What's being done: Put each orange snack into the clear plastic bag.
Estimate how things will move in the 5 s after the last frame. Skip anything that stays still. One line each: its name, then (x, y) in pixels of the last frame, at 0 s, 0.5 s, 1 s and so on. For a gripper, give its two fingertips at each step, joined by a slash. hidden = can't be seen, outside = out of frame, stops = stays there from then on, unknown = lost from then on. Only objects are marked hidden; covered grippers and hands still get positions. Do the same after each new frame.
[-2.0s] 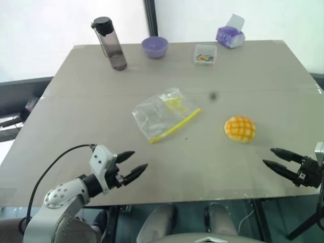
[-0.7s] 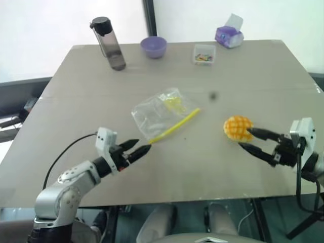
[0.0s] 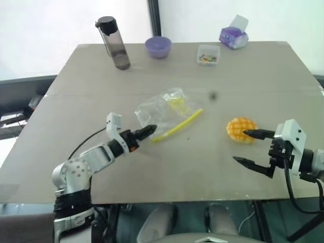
clear plastic bag with yellow zipper: (168, 114) (179, 114) (190, 114) (191, 117) (186, 116) (188, 106) (188, 92) (182, 90) (181, 90) (179, 90) (176, 89)
round orange bun: (241, 130) (241, 129) (240, 129) (238, 127) (236, 127) (236, 127) (234, 126) (231, 125) stops
left gripper: (155, 126)/(157, 127) (164, 125)/(166, 126) (174, 124)/(175, 125) (179, 128)/(180, 129) (176, 131)/(177, 132) (165, 106)/(170, 109) (166, 75)/(176, 86) (188, 84)/(196, 103) (185, 83)/(192, 101) (179, 85)/(191, 100) (174, 80)/(186, 97)
right gripper: (243, 132)/(232, 157) (234, 127)/(223, 150) (224, 122)/(214, 144) (214, 111)/(208, 130) (209, 115)/(209, 120) (211, 98)/(210, 100) (211, 76)/(210, 78) (204, 78)/(204, 80) (203, 79)/(203, 81) stops

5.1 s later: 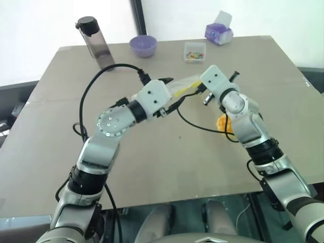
clear plastic bag with yellow zipper: (176, 89) (178, 89) (177, 89) (179, 89) (180, 89) (182, 89) (188, 86) (190, 87) (191, 90) (188, 99) (181, 101)
left gripper: (174, 78)/(185, 97) (172, 79)/(186, 95) (170, 78)/(181, 95) (179, 83)/(187, 100) (182, 87)/(187, 96) (185, 91)/(186, 93) (181, 89)/(183, 90) (179, 91)/(181, 92) (184, 97)/(185, 98) (190, 107)/(191, 109) (182, 110)/(183, 112)
right gripper: (202, 79)/(201, 82) (204, 80)/(203, 83) (204, 81)/(203, 83) (200, 84)/(200, 86) (199, 84)/(198, 86) (200, 83)/(199, 85) (207, 80)/(206, 82) (203, 84)/(201, 86) (201, 87)/(200, 89) (203, 96)/(201, 100) (197, 106)/(191, 117)

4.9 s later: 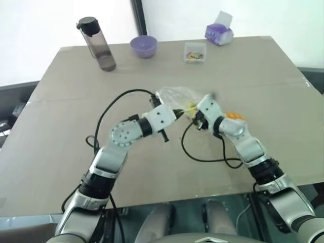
clear plastic bag with yellow zipper: (181, 101) (184, 100) (191, 102) (191, 94) (184, 94) (185, 94) (188, 96) (192, 98) (195, 104) (195, 107) (197, 106)
round orange bun: (232, 125) (232, 125) (232, 125) (234, 125) (234, 126) (232, 125) (227, 117) (214, 111) (208, 109) (204, 106) (203, 108)
left gripper: (183, 110)/(184, 112) (179, 109)/(180, 111) (177, 104)/(178, 106) (179, 104)/(180, 105) (173, 105)/(174, 107) (174, 105)/(175, 107) (177, 107)/(178, 109) (182, 111)/(183, 112) (192, 118)/(193, 119) (197, 121)/(198, 122) (189, 109)/(191, 111)
right gripper: (196, 108)/(191, 117) (198, 95)/(190, 114) (199, 104)/(187, 125) (208, 105)/(197, 124) (243, 122)/(232, 126) (238, 123)/(230, 126) (231, 115)/(229, 116) (217, 109)/(215, 110) (212, 109)/(210, 111) (207, 105)/(205, 107) (218, 106)/(209, 110)

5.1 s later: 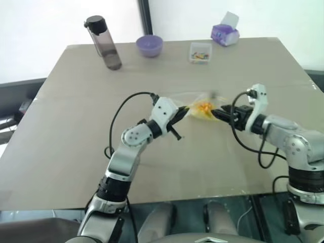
clear plastic bag with yellow zipper: (197, 105) (199, 106) (200, 105) (214, 100) (213, 102) (210, 106) (207, 110) (206, 110) stops
round orange bun: (203, 109) (203, 109) (204, 108) (216, 101) (216, 106) (212, 111) (208, 115) stops
left gripper: (187, 106)/(189, 108) (187, 106)/(189, 107) (186, 105)/(188, 107) (194, 90)/(196, 92) (197, 86)/(199, 88) (198, 88)/(200, 90) (198, 91)/(200, 93) (197, 92)/(198, 95) (195, 95)/(196, 97) (193, 97)/(194, 100) (189, 96)/(190, 99)
right gripper: (221, 107)/(211, 111) (242, 114)/(235, 127) (229, 109)/(228, 113) (247, 86)/(247, 89) (237, 79)/(236, 87) (220, 81)/(219, 93) (204, 83)/(201, 99) (206, 86)/(205, 99) (211, 91)/(210, 99) (215, 96)/(215, 99) (234, 96)/(234, 100)

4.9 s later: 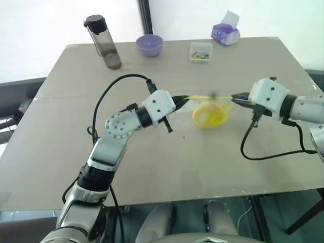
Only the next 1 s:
clear plastic bag with yellow zipper: (205, 112) (208, 112) (211, 85)
round orange bun: (207, 115) (209, 115) (214, 90)
left gripper: (189, 96)/(190, 99) (187, 95)/(188, 98) (185, 68)/(186, 71)
right gripper: (231, 96)/(231, 100) (247, 97)/(246, 100) (249, 60)/(248, 64)

